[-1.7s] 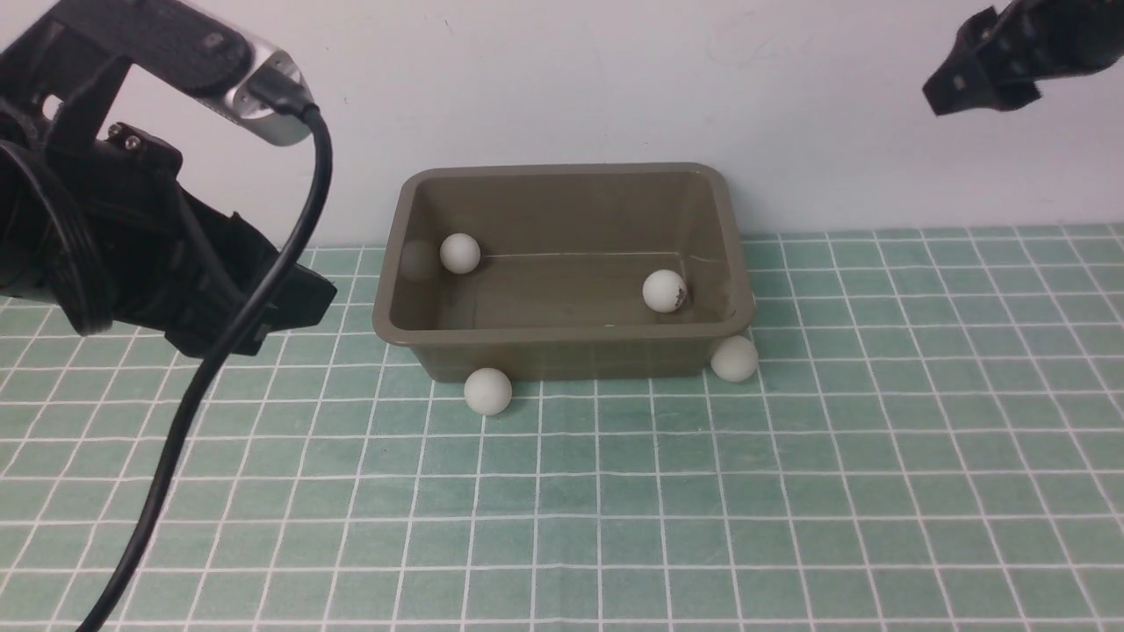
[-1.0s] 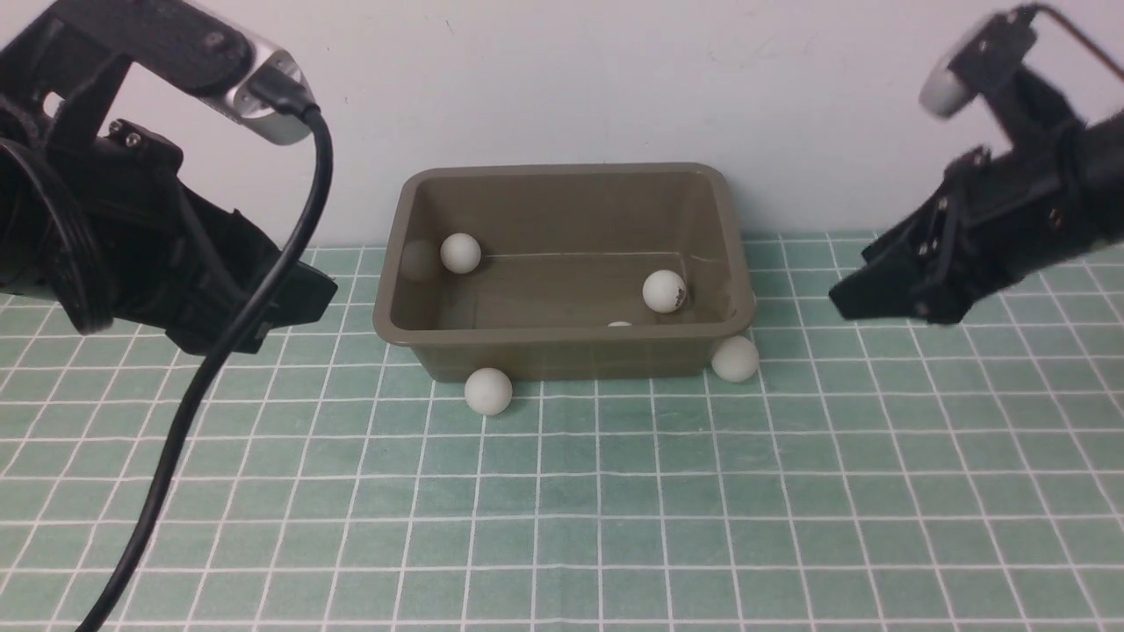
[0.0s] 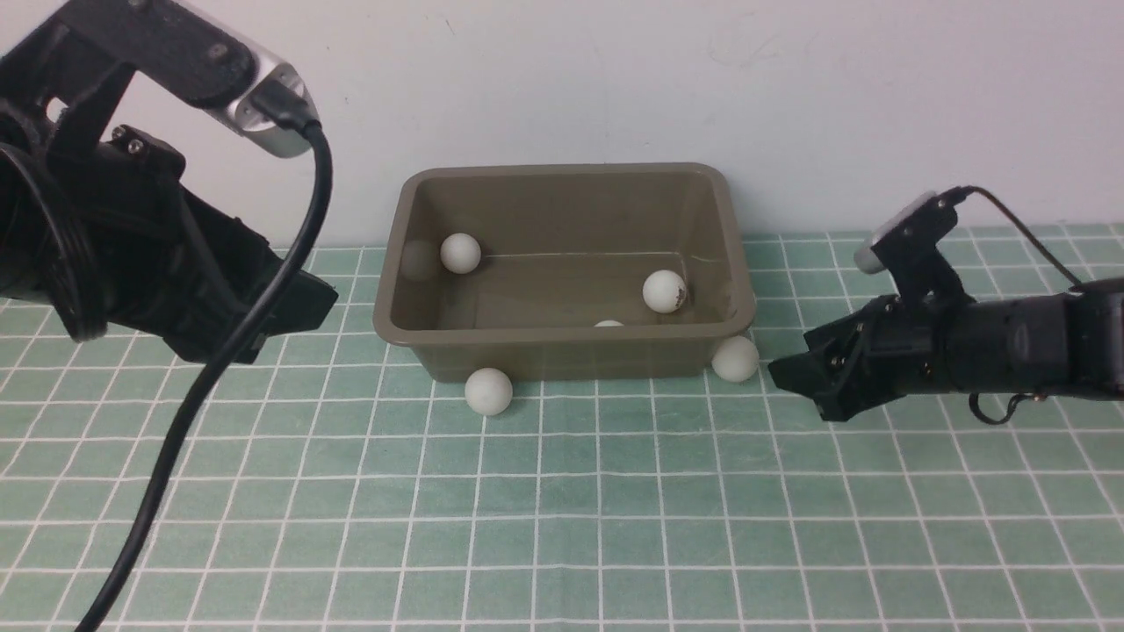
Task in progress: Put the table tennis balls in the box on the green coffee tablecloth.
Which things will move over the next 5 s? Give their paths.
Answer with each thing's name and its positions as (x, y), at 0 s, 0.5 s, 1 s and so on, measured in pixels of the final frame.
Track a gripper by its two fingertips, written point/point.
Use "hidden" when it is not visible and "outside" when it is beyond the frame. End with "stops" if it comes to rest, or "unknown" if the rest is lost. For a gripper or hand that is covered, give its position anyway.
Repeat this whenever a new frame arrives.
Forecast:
white table tennis ball with logo: (734, 358) (734, 358) (734, 358) (734, 358) (734, 358) (717, 324) (696, 284) (652, 291) (606, 293) (568, 264) (541, 255)
robot's left gripper: (267, 261)/(319, 303) (267, 262)/(318, 304) (267, 262)/(318, 305) (268, 263)/(319, 305) (268, 263)/(319, 305) (268, 262)/(319, 305) (268, 262)/(319, 305) (268, 262)/(319, 305) (269, 262)/(320, 305) (275, 262)/(326, 304) (291, 261)/(342, 301)
robot's right gripper: (775, 372)/(803, 347) (758, 383)/(787, 347) (742, 353)/(771, 315) (722, 364)/(750, 327) (722, 377)/(746, 343) (782, 303)/(808, 272) (682, 289)/(706, 265) (695, 255)/(733, 215) (878, 159)/(934, 134) (803, 255)/(826, 237) (821, 208)/(833, 206)

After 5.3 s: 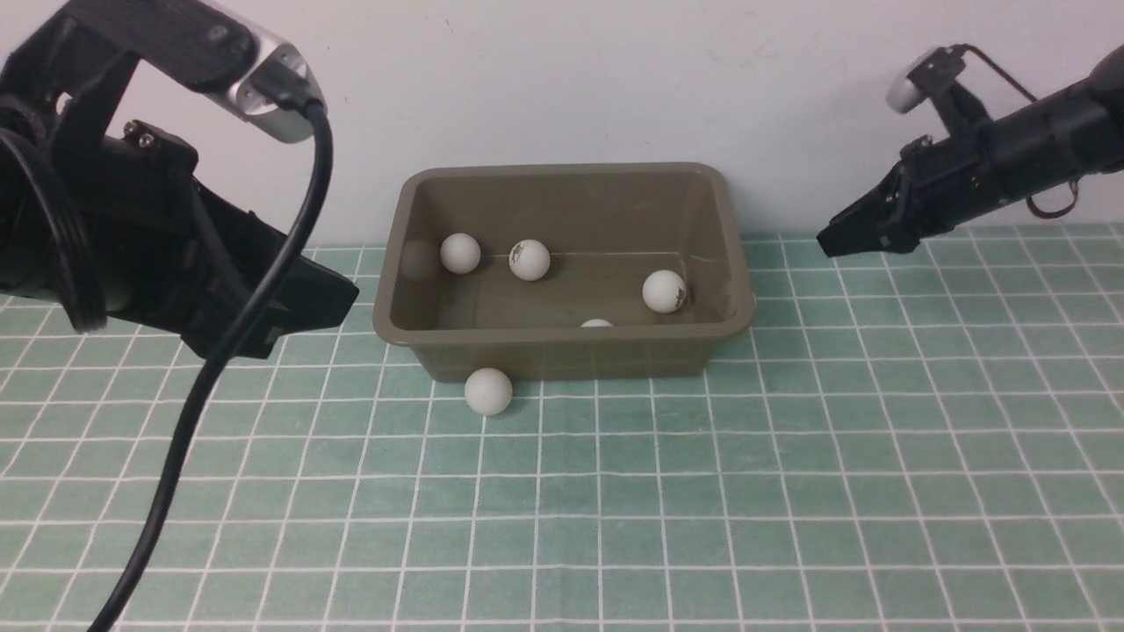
white table tennis ball: hidden hidden hidden hidden (750, 263) (741, 192) (659, 272) (577, 284) (495, 292) (463, 304) (462, 319)
white table tennis ball: (664, 291) (664, 291) (664, 291) (664, 291) (664, 291) (664, 291) (666, 291) (648, 276) (629, 259) (609, 257) (597, 258)
robot's left gripper: (291, 261)/(342, 301) (291, 261)/(342, 302) (292, 260)/(342, 303) (292, 260)/(342, 303) (292, 260)/(342, 302) (292, 260)/(342, 302) (292, 284)/(339, 328) (291, 295)/(338, 340) (293, 282)/(340, 326) (321, 252)/(368, 296) (383, 371)/(423, 403)
robot's right gripper: (816, 252)/(824, 239) (754, 298)/(759, 265) (729, 292)/(738, 257) (720, 308)/(729, 274) (741, 287)/(757, 263) (717, 207)/(731, 192) (636, 243)/(659, 218) (811, 26)/outside outside outside outside

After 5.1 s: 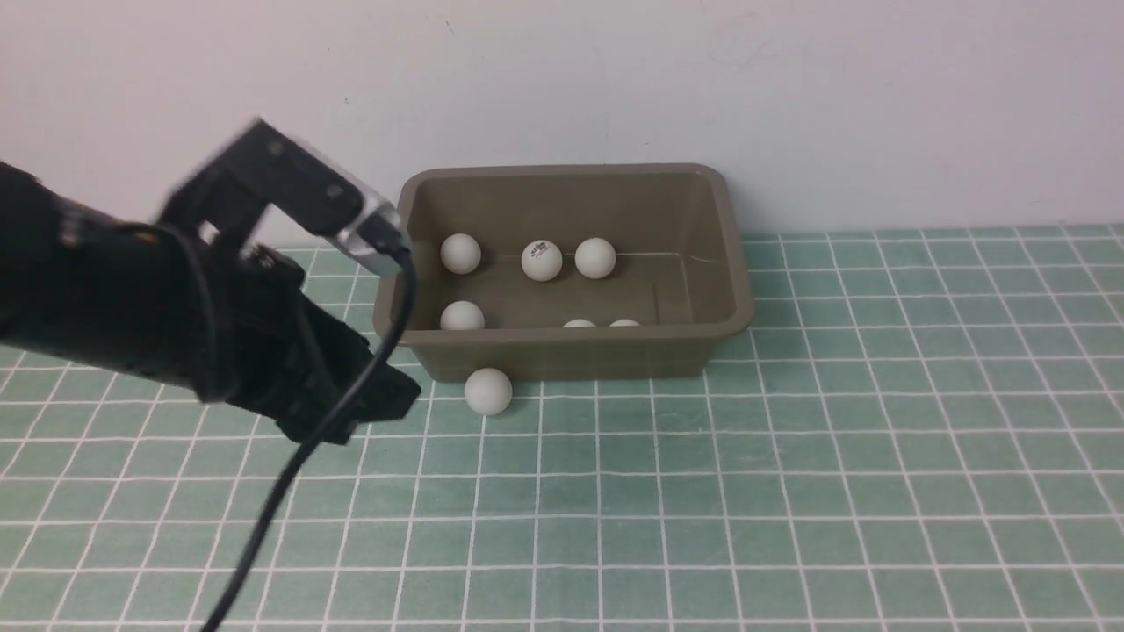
robot's left gripper: (393, 366)/(435, 394) (439, 335)/(481, 352) (398, 243)/(447, 276) (332, 483)/(381, 520) (308, 386)/(356, 400) (392, 439)/(432, 462) (463, 617)/outside (281, 407)/(331, 417) (346, 356)/(422, 382) (442, 366)/(514, 384) (454, 406)/(523, 416)
robot's right gripper: outside outside outside outside outside (1120, 273)/outside outside outside outside outside outside

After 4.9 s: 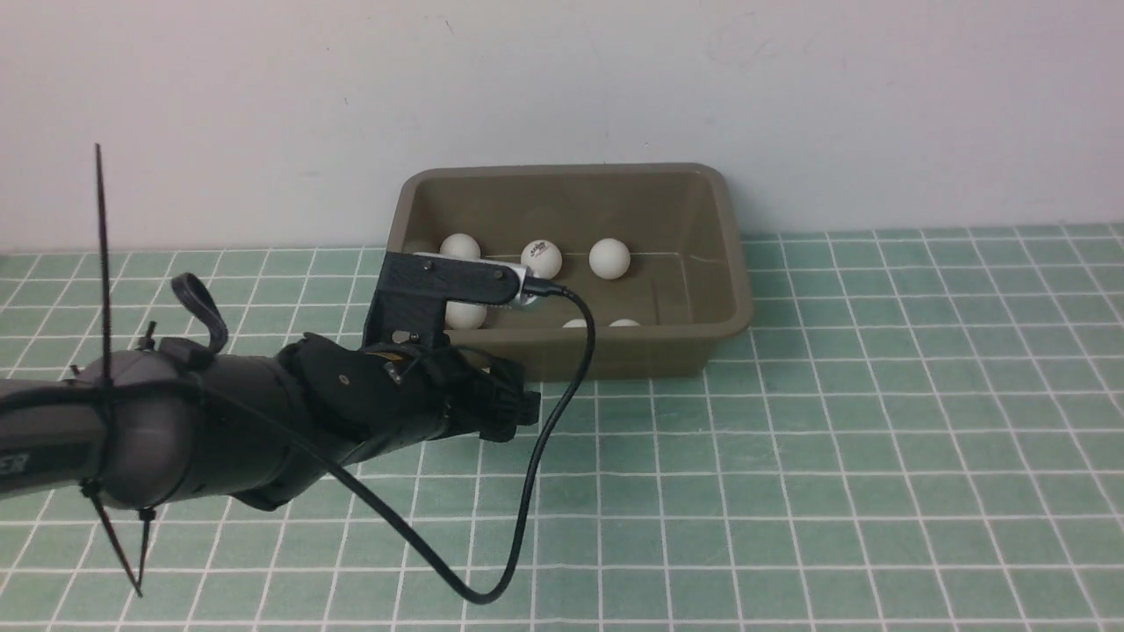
white table tennis ball: hidden hidden (488, 390) hidden hidden hidden (504, 216) (544, 223) (527, 262) (509, 300) (530, 304)
robot's left gripper: (455, 396)/(524, 406) (463, 398)/(530, 411) (476, 393)/(541, 407) (467, 388)/(518, 399) (495, 402)/(534, 413) (527, 328)/(570, 344) (513, 214)/(553, 234) (532, 208)/(572, 230) (514, 178)/(562, 204) (502, 164)/(556, 192) (469, 77)/(534, 100)

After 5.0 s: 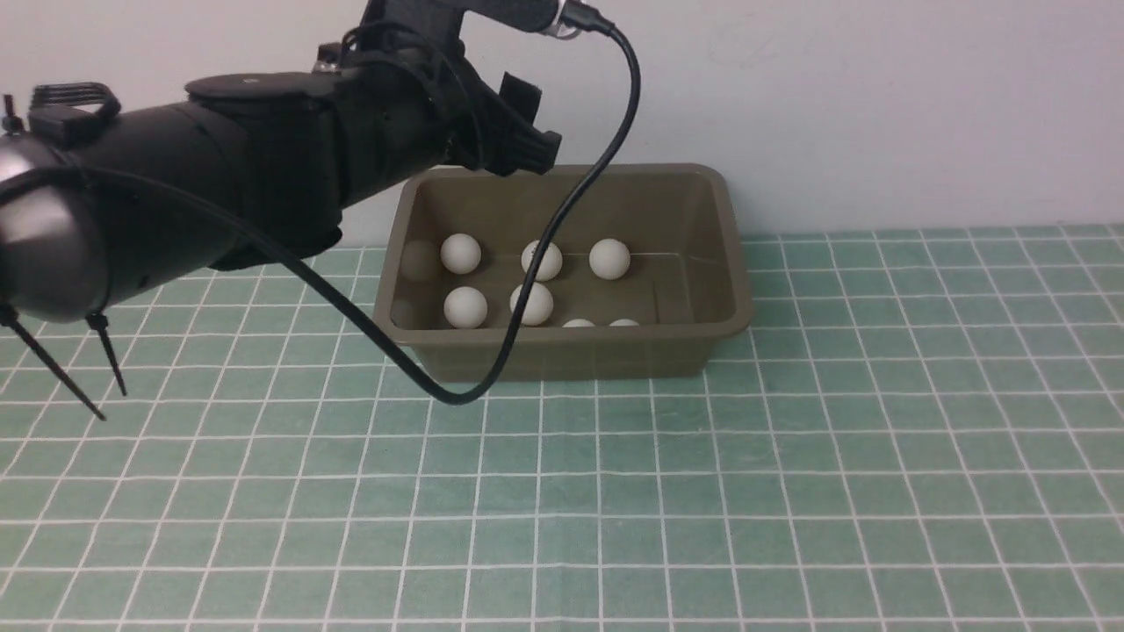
white table tennis ball: (530, 304) (550, 316) (545, 320) stops
robot's left gripper: (469, 77)/(534, 100) (423, 29)/(491, 64) (417, 29)/(486, 64) (441, 30)/(508, 66) (467, 31)/(533, 68) (496, 33)/(560, 71) (516, 34)/(580, 74) (529, 34)/(592, 75) outside/(660, 40) outside/(626, 53) (134, 61)/(229, 136)
robot's right gripper: outside outside outside (1099, 606)/outside (1099, 630)/outside outside stops

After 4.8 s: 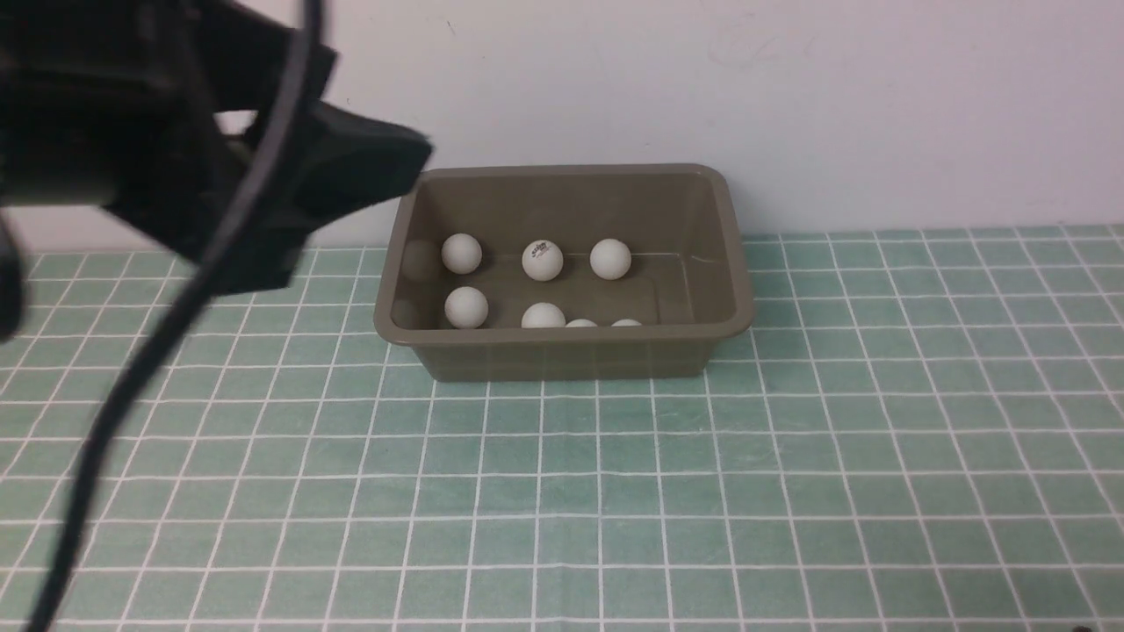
robot's left gripper: (395, 78)/(466, 149) outside/(56, 339) (32, 612)/(124, 630) outside outside stops
robot's right gripper: outside outside outside outside outside outside outside outside outside (1090, 624)/outside outside

